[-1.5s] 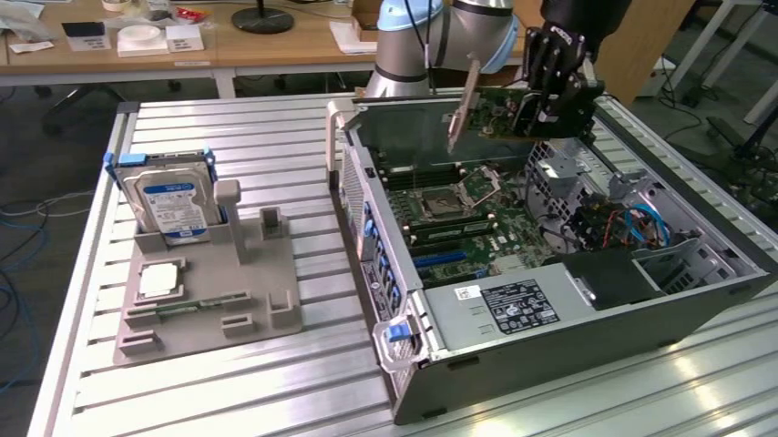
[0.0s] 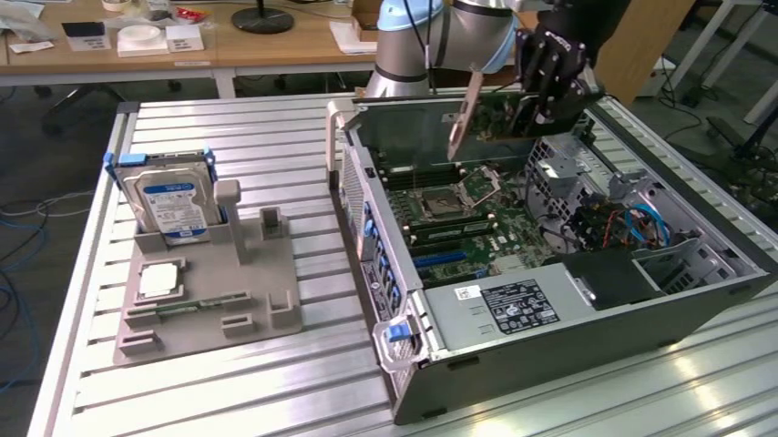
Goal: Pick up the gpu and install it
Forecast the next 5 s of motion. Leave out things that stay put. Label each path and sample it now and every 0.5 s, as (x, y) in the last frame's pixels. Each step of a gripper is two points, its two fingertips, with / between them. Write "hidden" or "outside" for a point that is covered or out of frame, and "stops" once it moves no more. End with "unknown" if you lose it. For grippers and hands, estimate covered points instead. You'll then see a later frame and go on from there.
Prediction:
graphics card: (524, 115) (523, 117) (523, 118) (522, 120) (521, 121) (520, 123) (520, 124) (519, 126) (518, 127) stops
gripper: (522, 124)/(530, 134) (521, 126)/(529, 135) (519, 127)/(528, 136) (516, 128)/(525, 138) (516, 130)/(525, 139) (516, 132)/(524, 141) (516, 132)/(524, 142) (516, 133)/(524, 143) (515, 135)/(523, 145) stops

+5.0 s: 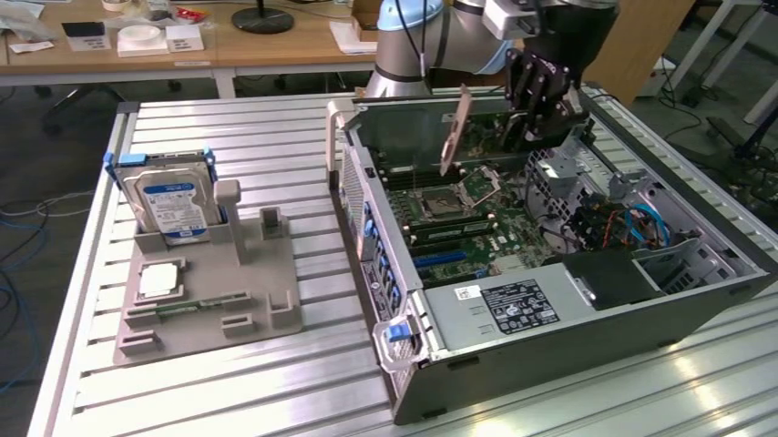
graphics card: (514, 132) (513, 134) (513, 136) (513, 138) (513, 141) (512, 148) (511, 157) (507, 163) (503, 168) (499, 172) (494, 176)
gripper: (514, 140)/(521, 150) (512, 142)/(519, 152) (511, 144)/(518, 154) (511, 147)/(518, 157) (512, 150)/(519, 160) (511, 155)/(518, 165) (510, 163)/(517, 174) (509, 170)/(515, 180) (502, 175)/(508, 185) (499, 177)/(506, 187) (496, 182)/(502, 192)

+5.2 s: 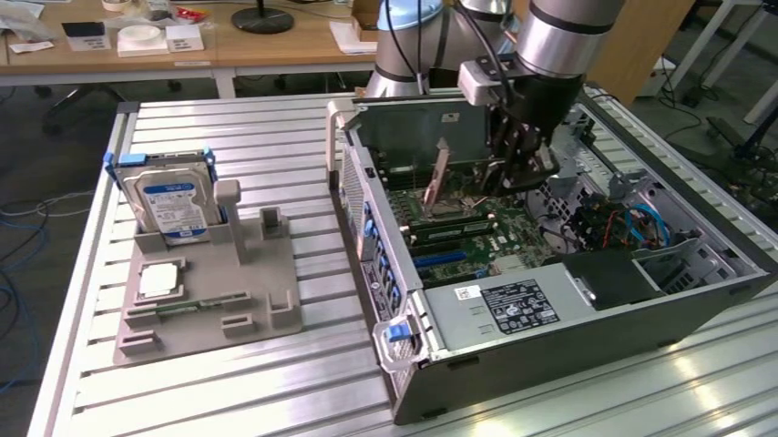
graphics card: (492, 177) (486, 183) (480, 188) (474, 194) (468, 199) (464, 205) (460, 211) (458, 215) (458, 217) stops
gripper: (494, 184)/(500, 194) (488, 190)/(494, 200) (478, 199)/(484, 209) (475, 204)/(480, 214) (471, 209)/(476, 219) (469, 213)/(474, 223) (464, 217)/(469, 228) (463, 222)/(468, 232) (463, 226)/(468, 236) stops

